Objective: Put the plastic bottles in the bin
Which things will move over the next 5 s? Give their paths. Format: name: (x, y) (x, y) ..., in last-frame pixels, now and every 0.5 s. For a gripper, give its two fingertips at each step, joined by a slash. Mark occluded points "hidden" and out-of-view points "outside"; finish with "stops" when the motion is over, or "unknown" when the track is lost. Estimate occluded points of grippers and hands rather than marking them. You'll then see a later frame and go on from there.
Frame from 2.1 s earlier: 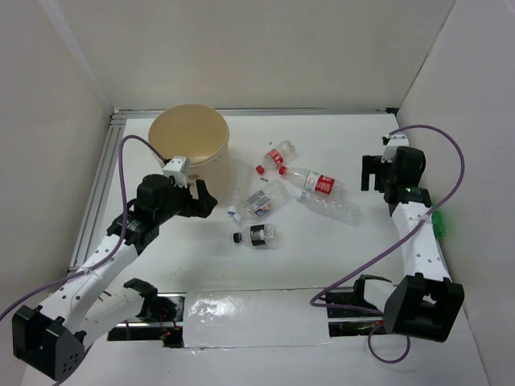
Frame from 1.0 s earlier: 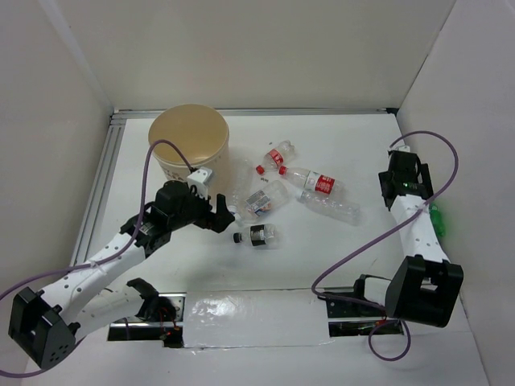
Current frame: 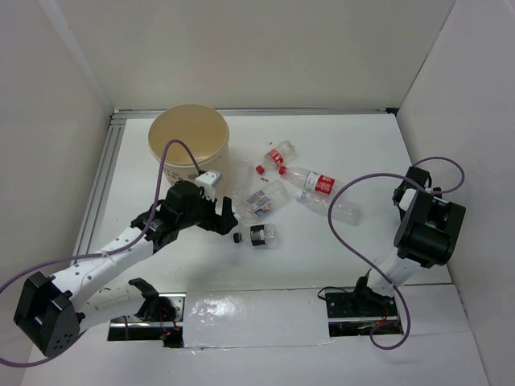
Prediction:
green bottle: hidden hidden (340, 146) (252, 122) (178, 124) (189, 156) (194, 159) (199, 156) (202, 155) hidden (204, 155)
small black-label bottle: (256, 236) (256, 236) (256, 236) (256, 236) (256, 236) (259, 235) (259, 214) (241, 160) (197, 152) hidden hidden
large red-label bottle: (313, 181) (313, 181) (313, 181) (313, 181) (313, 181) (313, 181) (313, 181) (313, 181) (313, 181) (313, 181) (264, 156)
clear unlabelled bottle: (329, 207) (329, 207) (329, 207) (329, 207) (329, 207) (329, 207) (329, 207) (329, 207) (329, 207) (326, 215) (308, 223)
robot's left gripper: (216, 212)/(237, 221) (216, 211)/(237, 221) (219, 213)/(240, 221) (219, 232)/(240, 241) (220, 227)/(241, 239) (242, 226)/(256, 245) (255, 239)/(261, 253) (219, 139)/(236, 146) (168, 125)/(198, 123) (211, 154)/(236, 172) (233, 233)/(251, 252)
robot's right gripper: (419, 225)/(445, 222) (418, 218)/(436, 216) (345, 153)/(360, 139) (241, 131)/(245, 112) (189, 135)/(193, 110) (278, 118)/(293, 100) (318, 180)/(335, 167) (320, 186)/(338, 175) (311, 180)/(329, 168) (307, 181)/(312, 177) (267, 112)/(272, 102)

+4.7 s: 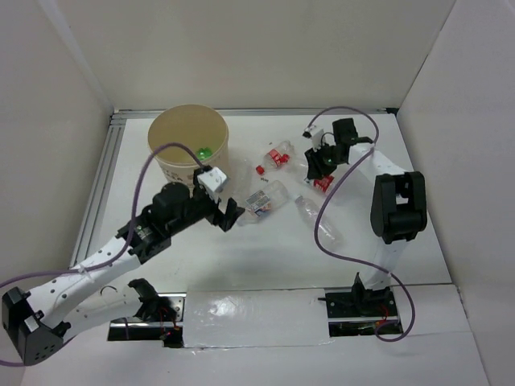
green bottle: (202, 155) (204, 155) (201, 156) (192, 156) (192, 156) hidden (190, 155) stops
large red-label bottle: (315, 178) (234, 143) (183, 121) hidden hidden hidden hidden (187, 161) stops
clear bottle with blue and orange label: (263, 201) (263, 201) (263, 201) (263, 201) (246, 165) (215, 122) (202, 143) stops
clear unlabelled bottle: (318, 220) (302, 225) (295, 229) (303, 234) (311, 242) (318, 248) (322, 254) (325, 261) (302, 174) (227, 124) (182, 126)
robot's left gripper: (223, 188)/(244, 207) (234, 240)/(252, 259) (238, 223)/(259, 240) (256, 190)/(274, 208) (266, 182)/(277, 193) (184, 96)/(206, 99) (172, 115)/(203, 119) (242, 155)/(264, 172) (222, 215)/(245, 228) (218, 239)/(241, 250) (217, 240)/(241, 250)
robot's right gripper: (309, 176)/(314, 171) (217, 103)/(219, 90) (189, 129)/(194, 105) (323, 124)/(336, 116) (336, 180)/(341, 172) (316, 224)/(314, 198) (323, 238)/(310, 212) (336, 270)/(320, 249) (314, 189)/(313, 173) (217, 115)/(218, 96) (175, 131)/(176, 101)

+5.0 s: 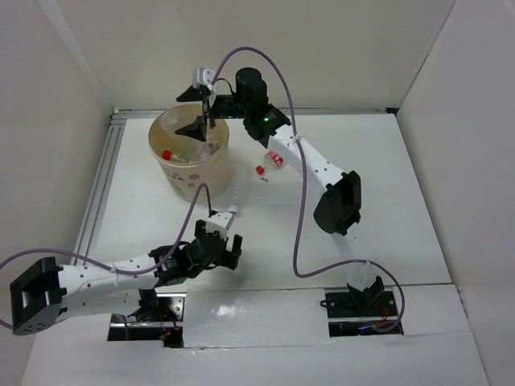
clear unlabelled bottle: (182, 125) (193, 143) (193, 143) (193, 143) hidden hidden hidden (193, 143) stops
slim clear bottle with white cap: (239, 187) (239, 187) (238, 190) (231, 176) (212, 133) (197, 113) (191, 138) stops
small red-label bottle: (277, 157) (277, 157) (277, 157) (277, 157) (277, 157) (277, 157) (277, 157) (277, 157) (277, 156) (227, 92) (202, 101)
robot's left gripper: (217, 239)/(241, 250) (238, 199)/(263, 207) (228, 186)/(251, 191) (225, 192)/(239, 195) (234, 140)/(256, 144) (181, 124)/(208, 124) (182, 132)/(213, 134) (181, 191)/(211, 194) (182, 218)/(209, 219) (195, 245)/(219, 246) (200, 248)/(225, 251)
robot's right gripper: (175, 131)/(176, 101) (287, 88)/(295, 82) (351, 144)/(365, 143) (346, 146)/(359, 143) (333, 153)/(346, 149) (305, 154)/(321, 144) (284, 151)/(301, 157) (267, 152)/(284, 162) (271, 151)/(281, 155) (232, 83)/(240, 75) (168, 125)/(177, 113)

